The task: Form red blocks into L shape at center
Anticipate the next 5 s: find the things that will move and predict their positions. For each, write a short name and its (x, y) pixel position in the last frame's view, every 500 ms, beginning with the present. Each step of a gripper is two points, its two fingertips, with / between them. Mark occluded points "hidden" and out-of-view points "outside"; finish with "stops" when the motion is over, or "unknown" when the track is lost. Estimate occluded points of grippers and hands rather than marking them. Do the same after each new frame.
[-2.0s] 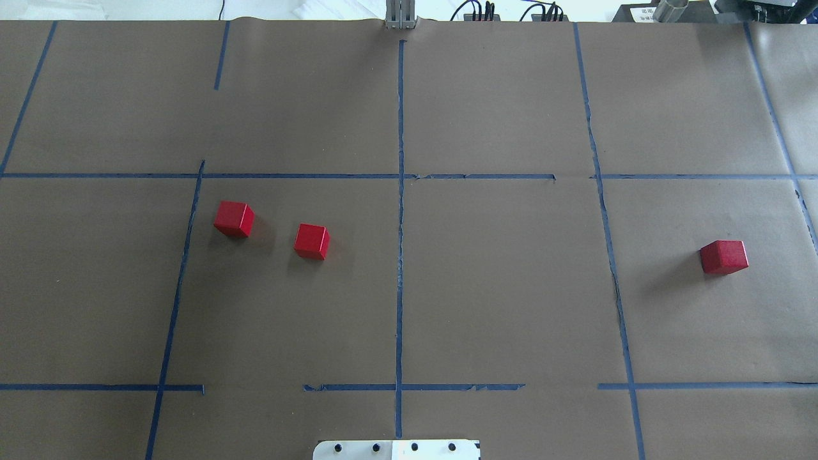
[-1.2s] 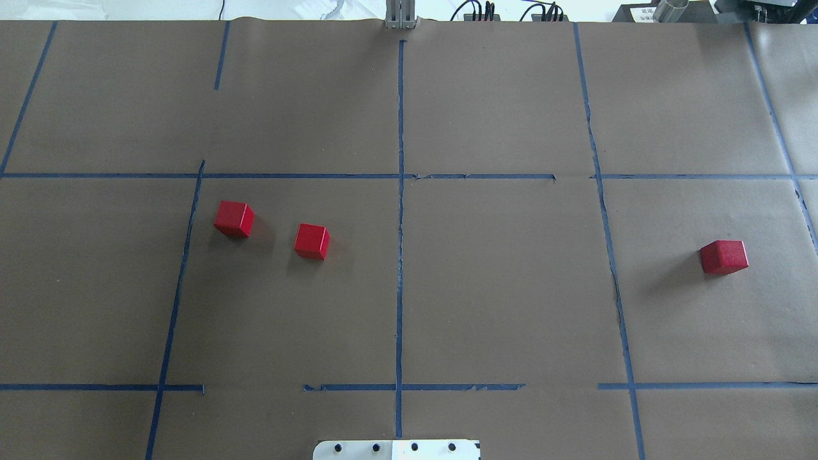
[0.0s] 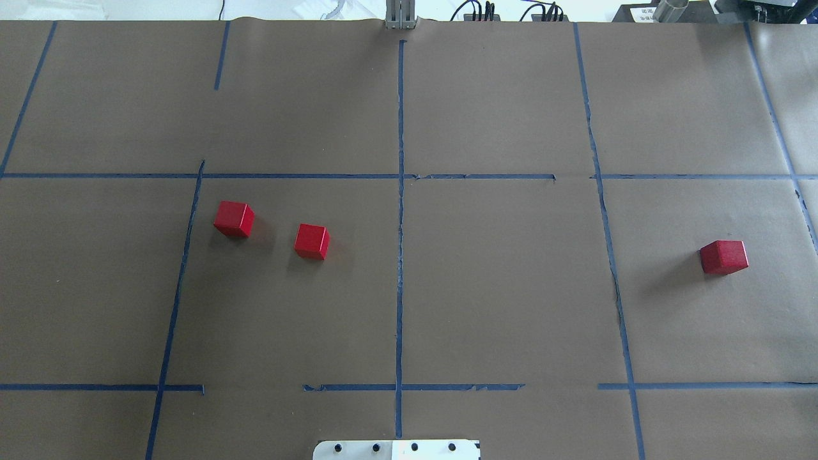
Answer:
red cube: (723, 257) (723, 257) (723, 257) (723, 257) (723, 257) (715, 253) (615, 229) (499, 241) (422, 256) (404, 256) (394, 257)
robot's right gripper: outside (800, 232)/outside (727, 237)/(775, 239) (710, 239)/(757, 240) (704, 251)/(749, 251) (702, 255)/(728, 255) (614, 229)/(640, 227) (496, 238)/(524, 237) (414, 255)/(442, 257) (383, 254)/(411, 257) (380, 255)/(408, 258)

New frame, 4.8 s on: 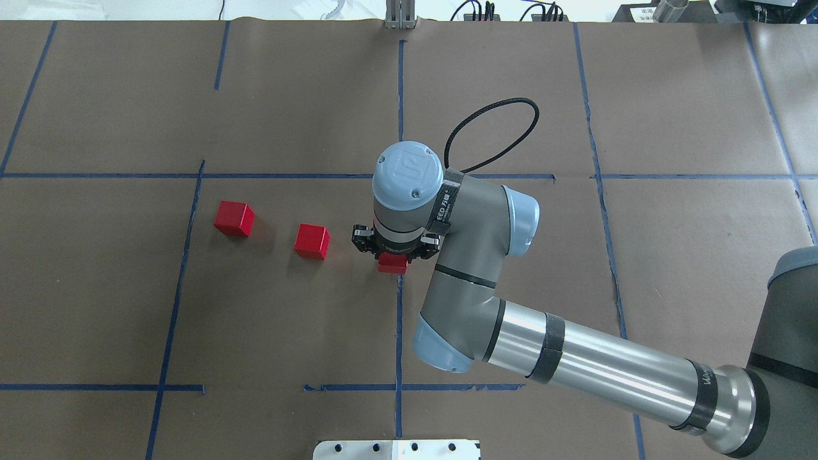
red cube: (312, 241) (312, 241) (312, 241) (312, 241) (312, 241) (312, 241) (312, 241) (312, 241) (312, 241) (312, 240) (345, 217)
robot's left gripper: outside outside outside outside outside/(24, 179) (139, 177)/(185, 181) (237, 203)/(285, 206) (272, 226)/(320, 231) (281, 231)/(326, 237) (297, 237)/(326, 241) (328, 216)/(355, 219)
robot's right gripper: (380, 255)/(407, 258) (383, 255)/(410, 257) (385, 257)/(413, 259) (379, 260)/(414, 262) (385, 237)/(434, 241) (454, 211)/(506, 215) (515, 210)/(568, 211) (532, 214)/(584, 215) (531, 213)/(584, 214) (532, 214)/(584, 215) (539, 205)/(592, 206)

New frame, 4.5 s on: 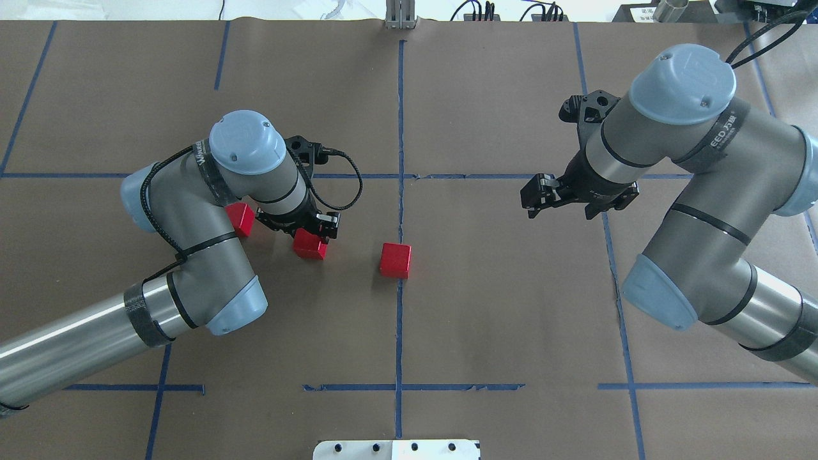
red cube: (311, 241) (343, 218) (369, 207) (383, 217) (394, 229) stops
robot's left gripper: (296, 237)/(326, 241) (326, 218)/(353, 221) (360, 199)/(387, 202) (376, 214)/(403, 216) (382, 224)/(408, 226) (383, 230)/(410, 231) (385, 231)/(412, 233) (385, 232)/(411, 233) (382, 231)/(412, 233) (376, 225)/(422, 227) (351, 196)/(399, 198)
robot's right gripper: (531, 214)/(584, 215) (538, 206)/(591, 207) (558, 198)/(610, 200) (559, 198)/(611, 199) (558, 198)/(611, 199) (559, 199)/(611, 200) (559, 199)/(612, 200) (559, 199)/(612, 200) (560, 199)/(612, 200) (559, 198)/(612, 199) (564, 190)/(617, 192)

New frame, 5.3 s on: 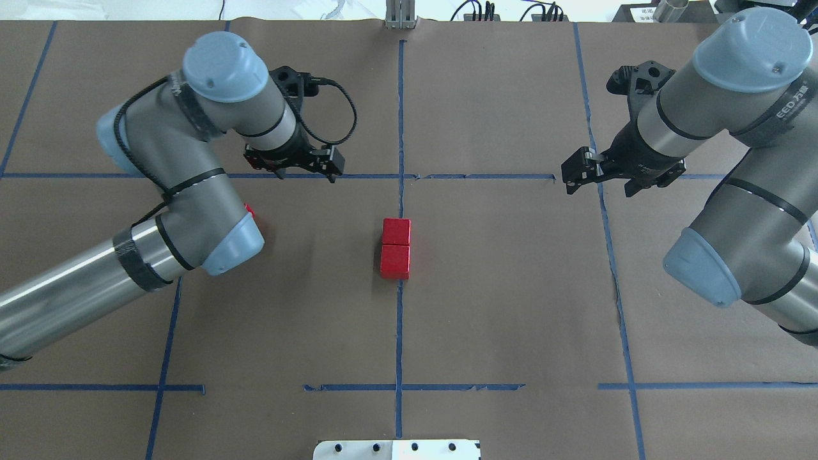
red cube: (234, 218) (234, 218) (234, 218) (234, 218) (234, 218) (235, 218) (252, 202) (294, 204) (329, 215) (340, 219) (351, 224)
robot's left gripper: (291, 178)/(338, 181) (221, 182)/(266, 189) (212, 196)/(257, 202) (218, 212)/(263, 215) (217, 214)/(261, 217) (217, 217)/(252, 220) (238, 202)/(265, 202) (282, 210)/(307, 196) (316, 225)/(333, 202) (328, 238)/(338, 212) (349, 240)/(353, 213)

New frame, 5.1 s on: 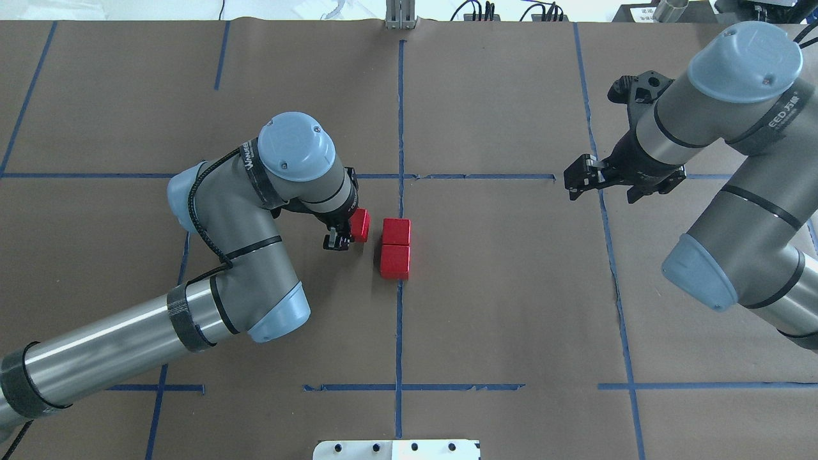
robot's left gripper: (352, 240)/(355, 213) (359, 240)/(361, 214) (361, 240)/(364, 214) (360, 244)/(362, 218) (364, 247)/(366, 221) (365, 247)/(367, 221) (364, 248)/(366, 222) (370, 254)/(372, 210) (362, 241)/(364, 195) (314, 209)/(334, 163) (210, 179)/(253, 146)
robot's right gripper: (573, 196)/(626, 198) (573, 196)/(626, 199) (573, 196)/(626, 199) (573, 197)/(626, 199) (573, 197)/(626, 200) (573, 197)/(626, 200) (573, 197)/(626, 200) (573, 198)/(626, 200) (573, 198)/(626, 200) (583, 185)/(636, 188) (650, 156)/(703, 156)

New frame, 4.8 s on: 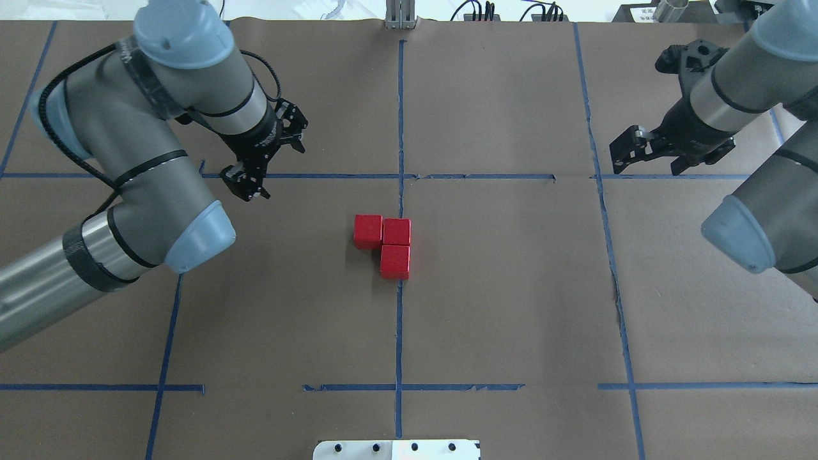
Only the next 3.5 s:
robot's left gripper: (253, 191)/(287, 151) (122, 154)/(176, 138) outside/(4, 116) outside outside outside outside outside
robot's right gripper: (616, 170)/(670, 171) (704, 135)/(757, 135) (793, 108)/outside outside outside outside outside outside

